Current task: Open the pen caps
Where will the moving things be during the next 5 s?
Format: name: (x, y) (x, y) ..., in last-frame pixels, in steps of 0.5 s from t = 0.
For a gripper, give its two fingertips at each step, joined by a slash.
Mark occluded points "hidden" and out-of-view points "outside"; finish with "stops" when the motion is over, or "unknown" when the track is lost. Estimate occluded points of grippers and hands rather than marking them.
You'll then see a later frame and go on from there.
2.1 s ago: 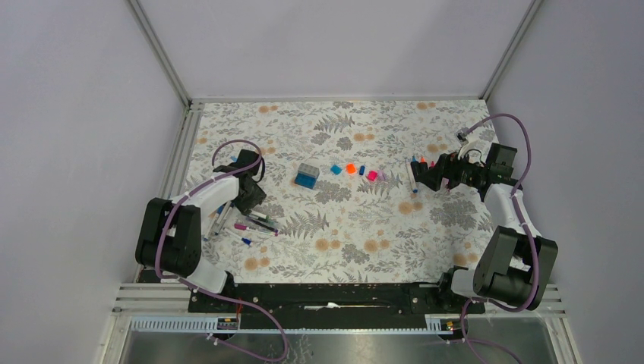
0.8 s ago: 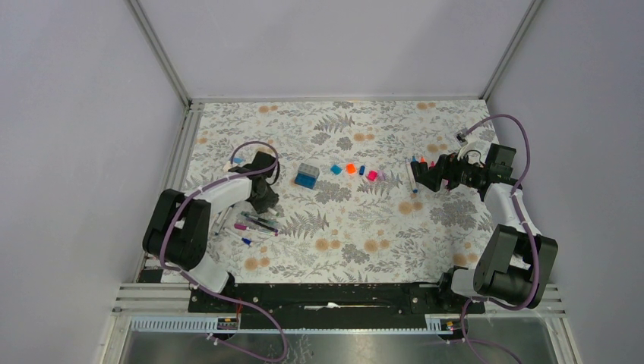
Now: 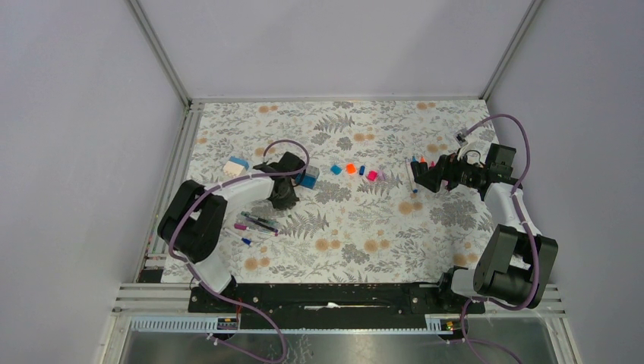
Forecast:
white marker body: hidden hidden (344, 178) (357, 181) (371, 185) (384, 188) (386, 200) stops
green marker cap: hidden hidden (345, 159) (358, 162) (370, 165) (383, 168) (382, 180) (381, 185) (380, 189) hidden hidden
robot's left gripper: (287, 207)/(288, 206) (294, 201)/(295, 201) (344, 184)/(345, 184) (378, 189)/(379, 189) (385, 188)/(386, 188) (354, 171)/(373, 176) (335, 170)/(357, 176) (362, 176)/(380, 177) (378, 178)/(386, 178) (384, 179)/(387, 179) (385, 181)/(387, 181)
robot's right gripper: (415, 179)/(429, 172) (406, 184)/(417, 175) (384, 189)/(387, 181) (381, 175)/(385, 176) (377, 178)/(377, 178) (376, 185)/(376, 184) (377, 199)/(376, 198) (375, 202)/(375, 201) stops

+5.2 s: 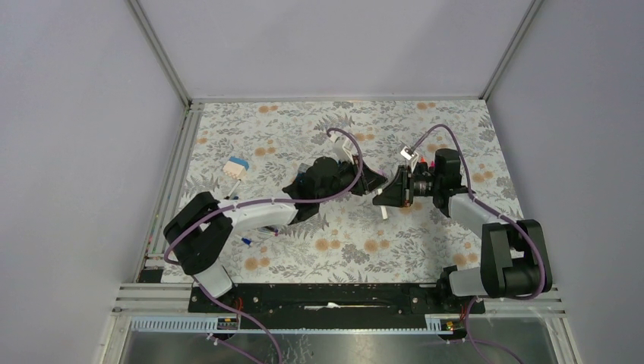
white marker body: (382, 202) (389, 203) (396, 205) (402, 206) (412, 215) stops
robot's left gripper: (383, 176)/(385, 177) (374, 157)/(376, 157) (326, 86)/(328, 85) (320, 155)/(322, 155) (328, 196)/(330, 195) (328, 194)/(330, 193) (324, 197)/(327, 197) (322, 197)/(329, 196) (313, 182)/(330, 181) (279, 170)/(307, 170) (271, 174)/(299, 175)
robot's right gripper: (372, 201)/(372, 200) (367, 191)/(367, 190) (368, 205)/(368, 204) (393, 203)/(394, 202) (407, 215)/(408, 214) (409, 220)/(411, 219) (407, 218)/(412, 216) (406, 218)/(413, 215) (408, 212)/(418, 207) (411, 198)/(424, 191) (422, 196)/(439, 188)

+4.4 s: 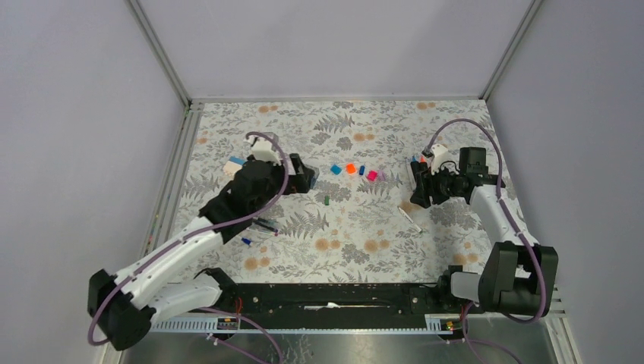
robot's left gripper: (285, 171)/(313, 171) (271, 176)/(299, 176) (273, 172)/(301, 173) (271, 179)/(295, 174) (272, 191)/(294, 181) (271, 199)/(293, 189) (272, 199)/(294, 190) (270, 200)/(293, 192) (269, 200)/(292, 191) (265, 203)/(288, 192) (255, 209)/(278, 192)
robot's right gripper: (411, 200)/(423, 193) (419, 196)/(435, 187) (433, 199)/(450, 193) (432, 194)/(451, 185) (430, 192)/(448, 182) (429, 191)/(448, 182) (430, 191)/(449, 182) (430, 188)/(448, 182) (430, 188)/(449, 182) (432, 185)/(451, 182) (435, 176)/(449, 177)

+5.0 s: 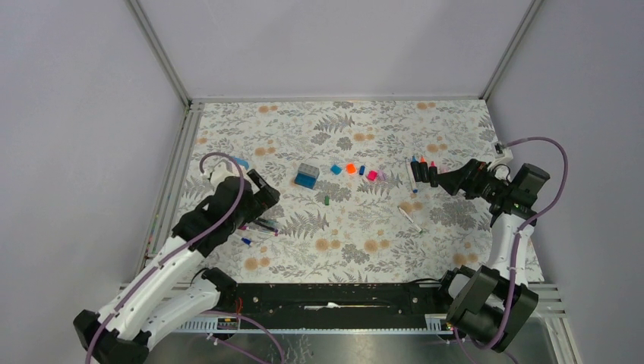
thin dark green pen: (261, 220) (261, 220) (261, 220) (261, 220) (261, 220) (261, 220) (261, 220) (262, 218) (265, 210) (264, 208) (262, 204)
robot's left gripper: (254, 209)/(277, 192) (247, 208)/(271, 191) (251, 210)/(267, 197) (257, 222)/(268, 213) (260, 220)/(269, 213) (261, 220)/(268, 214) (262, 219)/(269, 214) (263, 218)/(270, 213) (267, 212)/(274, 206) (266, 211)/(273, 205) (262, 209)/(270, 201)

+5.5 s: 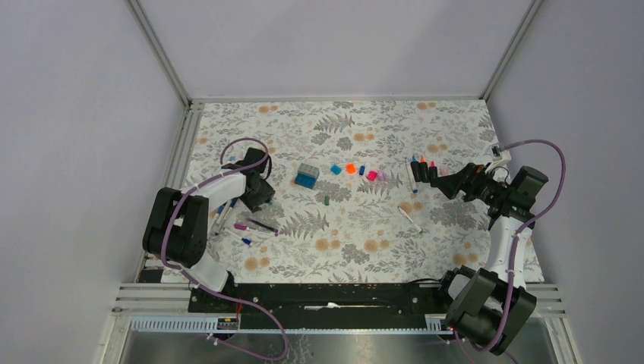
thin dark green pen: (261, 201) (261, 198) (261, 197) (261, 198) (264, 205) (270, 209) (273, 202) (276, 197) (277, 194) (278, 191) (278, 188)
robot's left gripper: (259, 207)/(268, 199) (256, 205)/(266, 196) (255, 204)/(265, 196) (260, 200)/(263, 197) (265, 207)/(267, 206) (262, 211)/(270, 206) (259, 206)/(272, 199) (262, 199)/(277, 193) (265, 197)/(281, 188) (268, 191)/(277, 187) (273, 189)/(275, 188)

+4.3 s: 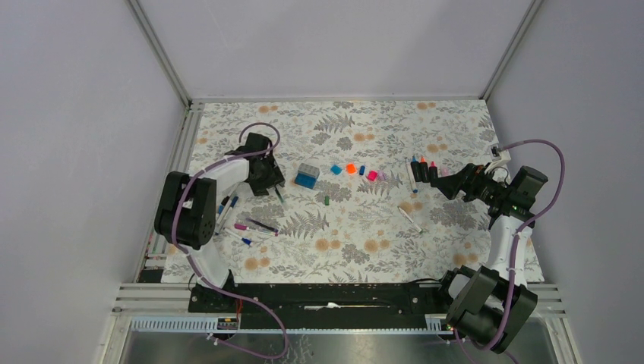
thin dark green pen: (278, 192) (278, 189) (278, 186) (298, 181) (338, 177) (376, 181) (386, 188) (389, 191) (390, 194) (394, 201) (394, 199)
robot's left gripper: (268, 192)/(282, 185) (271, 190)/(275, 188) (274, 188)/(275, 188) (285, 174)/(287, 173) (344, 172)/(345, 172) (377, 173)/(378, 173) (388, 183)/(389, 183) (391, 185)/(392, 185) (373, 188)/(387, 193) (361, 200)/(376, 206) (387, 209)/(400, 212)
robot's right gripper: (433, 179)/(449, 178) (433, 179)/(449, 178) (432, 181)/(446, 179) (412, 190)/(423, 180) (385, 194)/(387, 184) (381, 188)/(384, 180) (382, 173)/(384, 171) (383, 173)/(384, 173) (386, 174)/(386, 174) (391, 179)/(391, 179) (393, 178)/(393, 178)

